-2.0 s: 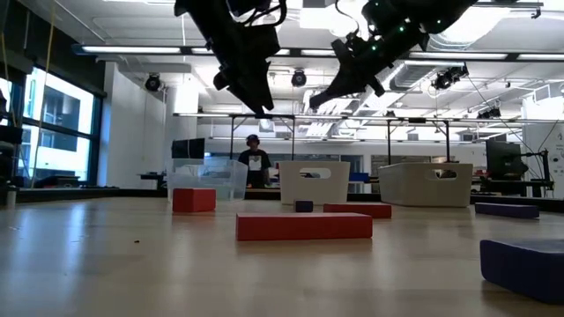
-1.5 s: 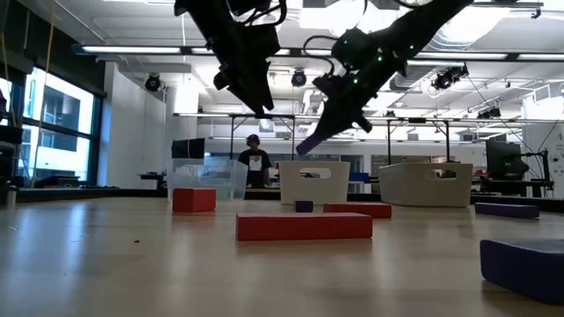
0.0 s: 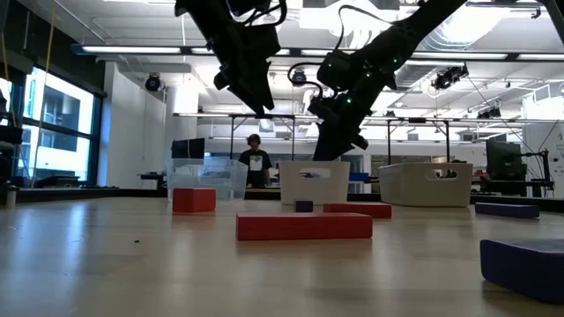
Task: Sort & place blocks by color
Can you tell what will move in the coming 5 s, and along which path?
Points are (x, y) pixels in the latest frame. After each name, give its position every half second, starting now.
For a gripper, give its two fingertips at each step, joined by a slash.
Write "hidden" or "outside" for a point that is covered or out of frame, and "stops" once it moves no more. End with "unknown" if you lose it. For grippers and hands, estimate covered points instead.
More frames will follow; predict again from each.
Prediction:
long red block: (357, 210) (357, 210) (357, 210) (357, 210) (357, 210) (357, 210) (357, 210) (357, 210) (358, 210) (346, 176) (354, 128)
robot's left gripper: (265, 111)/(271, 109) (261, 116)/(268, 113) (233, 122)/(239, 118) (217, 83)/(221, 76) (208, 57)/(213, 46) (191, 79)/(195, 69) stops
robot's right gripper: (315, 163)/(320, 166) (316, 135)/(320, 140) (318, 112)/(322, 118) (314, 92)/(317, 105) (339, 97)/(332, 109) (357, 134)/(347, 139) (367, 190)/(353, 188) (372, 220)/(359, 215) (371, 219)/(366, 218) (353, 180)/(352, 179) (357, 129)/(358, 128)

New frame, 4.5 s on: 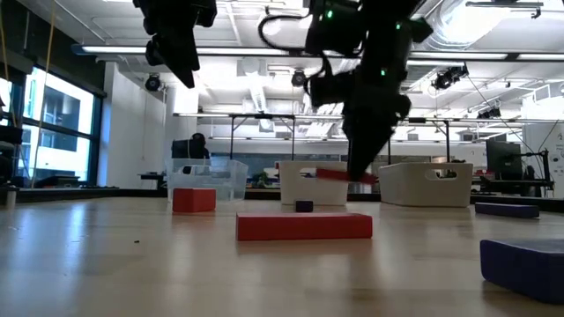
long red block: (346, 176) (354, 128) (377, 117) (407, 129) (413, 153) (423, 166) (428, 174) hidden hidden hidden hidden
robot's left gripper: (192, 80)/(196, 71) (193, 80)/(196, 71) (193, 80)/(196, 71) (194, 81)/(197, 73) (194, 81)/(198, 73) (194, 81)/(198, 73) (194, 81)/(198, 73) (194, 81)/(198, 73) (194, 82)/(198, 72) (159, 90)/(167, 80) (133, 85)/(137, 74)
robot's right gripper: (353, 180)/(352, 179) (357, 129)/(358, 128) (381, 122)/(385, 121) (407, 133)/(412, 132) (415, 158)/(420, 157) (425, 179)/(430, 177) (428, 187)/(433, 186) (425, 188)/(435, 186) (422, 179)/(433, 178) (403, 146)/(415, 147) (384, 130)/(396, 134)

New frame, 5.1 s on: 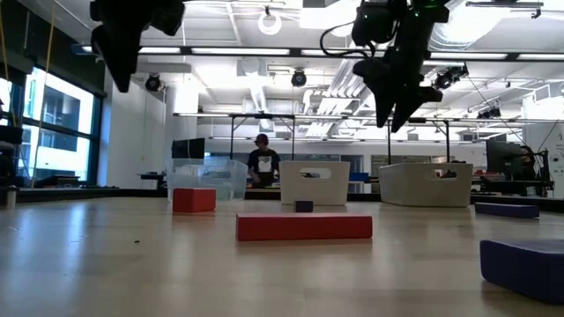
pale green block: hidden hidden hidden hidden hidden hidden hidden (28, 166) (132, 121) (185, 102) (193, 101)
robot's left gripper: (123, 84)/(127, 74) (87, 69)/(94, 56) (19, 98)/(27, 91) outside outside outside outside (34, 170)/(34, 169) (148, 116)/(148, 115) (195, 99)/(195, 99) (201, 91)/(201, 91)
robot's right gripper: (380, 129)/(393, 133) (379, 126)/(390, 131) (379, 125)/(389, 130) (379, 125)/(389, 130) (379, 125)/(389, 130) (375, 124)/(386, 129) (371, 123)/(382, 129) (367, 122)/(379, 128) (361, 120)/(373, 127) (361, 120)/(373, 126) (352, 116)/(362, 123)

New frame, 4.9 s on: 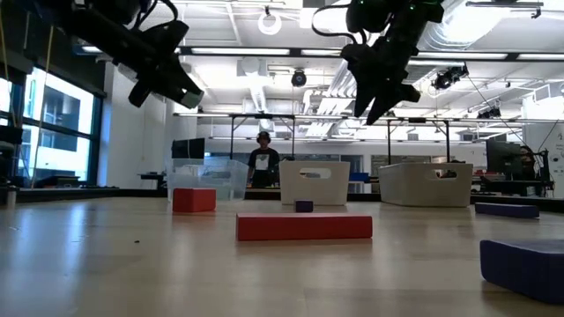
pale green block: (190, 97) (204, 117) (216, 153) (208, 180) hidden hidden hidden hidden hidden hidden hidden
robot's left gripper: (198, 94)/(199, 94) (212, 118)/(212, 118) (224, 155)/(224, 155) (216, 174)/(216, 174) (209, 176)/(215, 175) (211, 166)/(217, 165) (215, 129)/(220, 127) (210, 117)/(214, 115) stops
robot's right gripper: (357, 118)/(367, 125) (347, 113)/(357, 120) (348, 114)/(358, 121) (348, 114)/(358, 121) (348, 114)/(358, 121) (362, 112)/(374, 122) (398, 113)/(414, 121) (466, 119)/(484, 118) (477, 119)/(495, 114) (485, 156)/(504, 150) (505, 198)/(526, 192)

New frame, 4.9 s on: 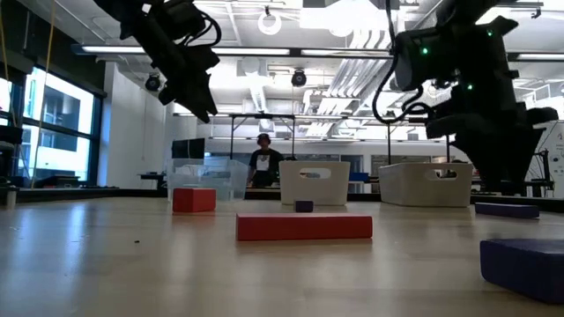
long purple block: (507, 210) (507, 210) (471, 194) (435, 178) (391, 145) (341, 91) (325, 67) (313, 59) (299, 79) (294, 91) (284, 84)
robot's left gripper: (210, 118)/(215, 115) (211, 117)/(215, 115) (211, 117)/(215, 115) (211, 117)/(215, 115) (214, 115)/(220, 111) (242, 86)/(246, 77) (254, 68)/(258, 58) (258, 64)/(261, 53) (258, 62)/(262, 49) (252, 68)/(258, 56) (257, 77)/(264, 64)
robot's right gripper: (498, 191)/(519, 185) (515, 222)/(538, 217) (515, 223)/(529, 221) (503, 215)/(511, 214) (386, 145)/(393, 148) (345, 100)/(350, 103) (328, 61)/(332, 63) (321, 76)/(324, 78) (316, 95)/(317, 97) (314, 108)/(316, 109) (301, 101)/(303, 102)

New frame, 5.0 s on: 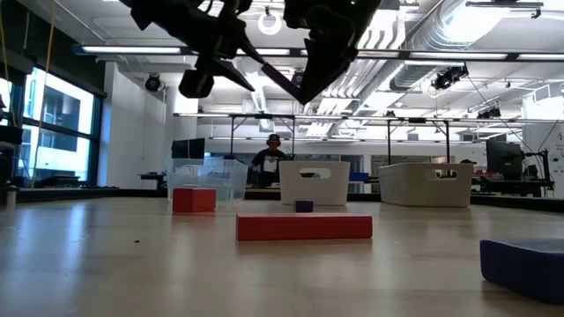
long purple block: (284, 84) (286, 86) (289, 89) (290, 91) (289, 93) (285, 98) (281, 95) (276, 93) (283, 108) (293, 143) hidden
robot's left gripper: (257, 77)/(264, 64) (273, 83)/(280, 70) (282, 85)/(287, 76) (285, 81)/(285, 81) (287, 79)/(287, 79) (284, 86)/(284, 86) (280, 90)/(280, 90) (270, 91)/(270, 91) (278, 89)/(278, 89) (294, 136)/(294, 136) (296, 153)/(296, 153)
robot's right gripper: (301, 101)/(303, 102) (303, 103)/(305, 104) (309, 106)/(310, 107) (309, 106)/(310, 107) (309, 106)/(312, 108) (312, 97)/(316, 98) (311, 62)/(316, 62) (319, 70)/(324, 69) (322, 75)/(328, 75) stops

